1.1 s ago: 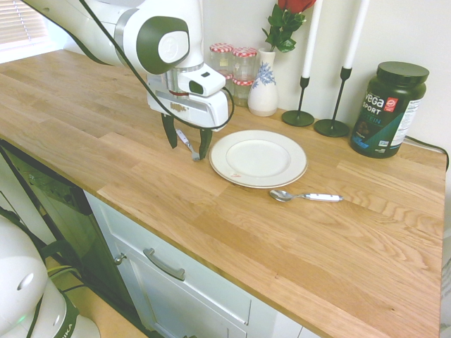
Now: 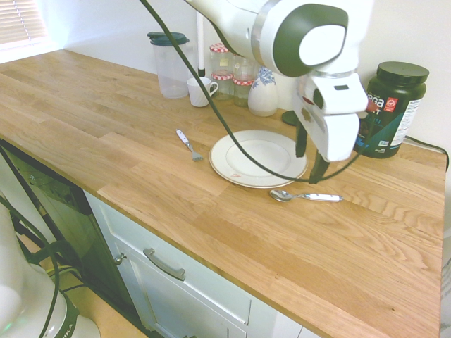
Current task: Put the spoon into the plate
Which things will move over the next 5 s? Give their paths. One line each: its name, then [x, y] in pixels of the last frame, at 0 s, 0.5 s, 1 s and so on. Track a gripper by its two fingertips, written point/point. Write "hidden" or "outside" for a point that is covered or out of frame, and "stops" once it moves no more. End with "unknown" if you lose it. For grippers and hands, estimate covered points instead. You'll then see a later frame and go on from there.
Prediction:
metal spoon with white handle: [306, 196] [306, 196] [306, 196] [306, 196] [306, 195] [310, 188] [316, 167] [297, 136] [265, 126] [256, 141] [254, 148]
gripper: [306, 174]/[292, 151] [322, 206]/[322, 181] [316, 206]/[317, 182] [315, 209]/[317, 185] [316, 202]/[317, 189] [317, 195]/[317, 190] [328, 167]/[328, 165] [305, 125]/[305, 124] [269, 119]/[269, 118] [266, 135]/[265, 134] [262, 153]/[262, 152]

